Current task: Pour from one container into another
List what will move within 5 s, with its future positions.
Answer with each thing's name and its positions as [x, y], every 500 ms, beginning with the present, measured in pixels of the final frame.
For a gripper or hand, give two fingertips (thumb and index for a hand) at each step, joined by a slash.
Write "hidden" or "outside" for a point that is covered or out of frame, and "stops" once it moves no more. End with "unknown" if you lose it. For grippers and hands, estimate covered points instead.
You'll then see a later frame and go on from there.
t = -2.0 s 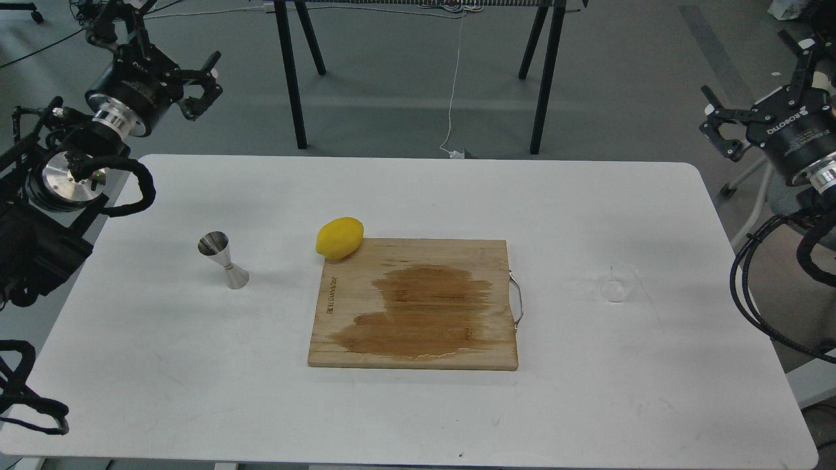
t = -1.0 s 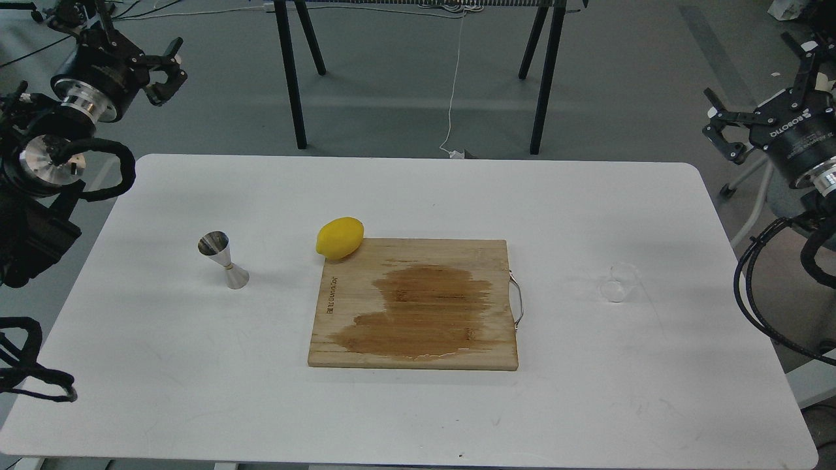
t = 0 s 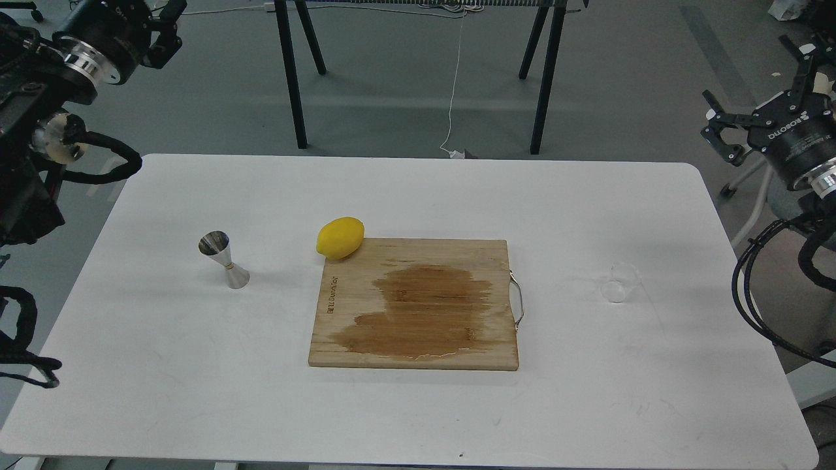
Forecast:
steel jigger: [223, 260] [223, 260] [223, 260] [223, 260] [223, 260] [223, 260] [223, 260] [223, 260] [223, 259] [222, 259] [310, 139]
left gripper: [121, 0]/[182, 0] [204, 27]/[253, 38] [189, 67]/[237, 95] [163, 235]/[207, 248] [171, 279]/[214, 285] [185, 274]/[228, 278] [200, 269]/[243, 270] [208, 263]/[247, 263] [214, 261]/[244, 258] [219, 259]/[242, 253] [308, 135]/[332, 134]
right gripper: [705, 91]/[782, 37] [708, 105]/[783, 52] [709, 115]/[784, 63] [709, 122]/[783, 71] [710, 124]/[783, 73] [711, 124]/[784, 73] stops

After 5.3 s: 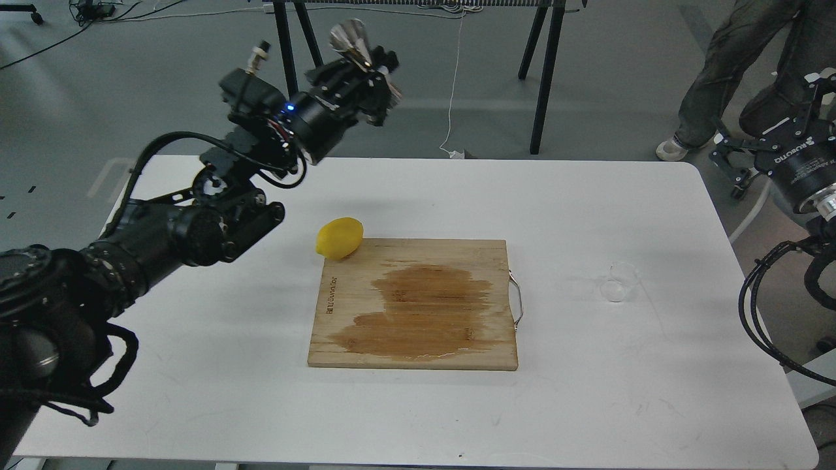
steel jigger: [366, 63] [439, 166] [427, 240] [418, 276] stops
left gripper: [364, 56]/[391, 57] [436, 157]/[463, 165] [418, 233]/[447, 243] [406, 261]/[443, 277] [401, 262]/[445, 285] [403, 271]/[445, 300] [402, 274]/[441, 307] [387, 269]/[420, 302] [334, 241]/[367, 273] [235, 157]/[272, 201] [136, 72]/[177, 130]
right gripper: [716, 124]/[786, 68] [717, 133]/[786, 78] [718, 146]/[786, 94] [719, 151]/[788, 100] [720, 150]/[789, 99] [721, 148]/[791, 97] [722, 146]/[793, 96] [723, 144]/[795, 93] [723, 144]/[795, 94] [713, 149]/[786, 107] [703, 153]/[777, 120]

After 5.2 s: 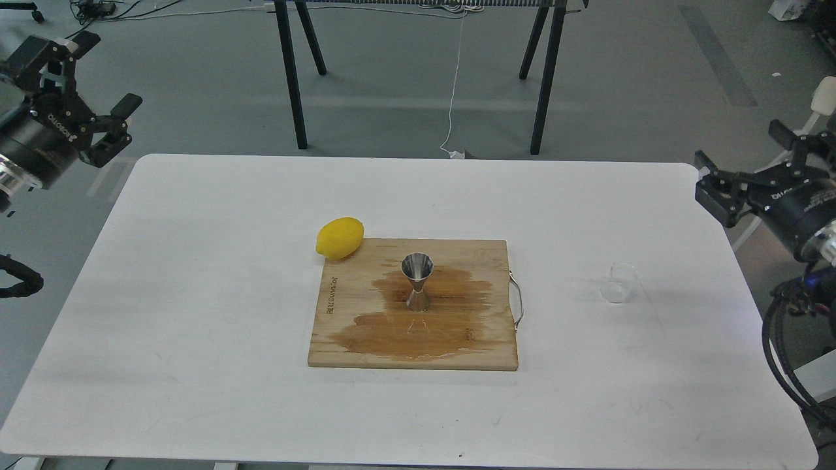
small clear glass cup: [619, 283] [619, 283] [619, 283] [619, 283] [619, 283] [619, 283] [619, 283] [619, 281] [600, 166] [492, 175] [431, 221]
left gripper: [94, 37]/[137, 99] [95, 55]/[136, 115] [97, 67]/[136, 125] [98, 74]/[136, 131] [100, 80]/[137, 138] [102, 85]/[138, 142] [99, 90]/[135, 146] [95, 91]/[132, 148] [99, 95]/[134, 151] [112, 102]/[146, 158] [119, 108]/[152, 162]
right gripper: [699, 155]/[773, 125] [688, 292]/[754, 275] [668, 299]/[728, 291] [630, 301]/[686, 294] [610, 300]/[664, 291] [601, 290]/[655, 281] [596, 286]/[645, 277] [602, 279]/[632, 274] [578, 172]/[623, 160] [480, 190]/[503, 154] [432, 233]/[429, 195]

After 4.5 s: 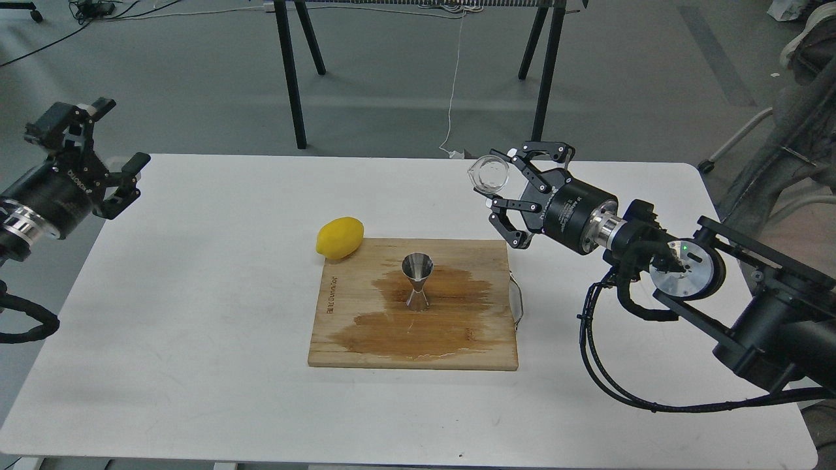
small clear glass cup: [490, 175] [431, 221] [429, 232] [432, 229] [416, 235] [414, 234] [416, 231] [429, 215] [449, 191] [526, 164] [602, 226]
left gripper: [112, 102]/[146, 158] [119, 108]/[152, 163] [120, 114]/[153, 167] [120, 114]/[152, 168] [115, 121]/[147, 174] stops
right gripper: [478, 191]/[500, 154] [432, 233]/[429, 195] [430, 238]/[422, 206] [433, 235]/[424, 205] [417, 239]/[405, 211] [415, 237]/[402, 216] [417, 231]/[404, 217] [433, 218]/[418, 199] [457, 200]/[442, 169] [523, 181]/[532, 145] [591, 233]/[614, 217]

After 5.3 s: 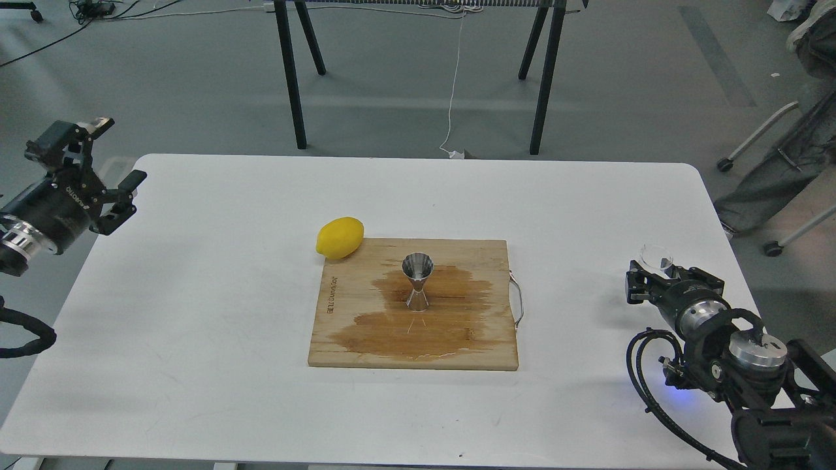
small clear glass cup: [650, 265] [650, 277] [646, 283] [644, 283] [643, 277] [639, 282] [639, 281] [640, 279] [636, 280] [631, 284] [631, 284]
right gripper: [634, 265]/[665, 262] [632, 278]/[664, 275] [627, 284]/[659, 281] [626, 283]/[657, 281] [626, 276]/[657, 273] [622, 281]/[653, 278] [623, 281]/[654, 277] [624, 279]/[655, 275] [620, 280]/[651, 276] [612, 282]/[650, 276] [609, 279]/[659, 270]
human hand: outside outside outside outside outside outside outside outside [801, 62]/[808, 75] [807, 56]/[813, 69] [788, 39]/[794, 52]

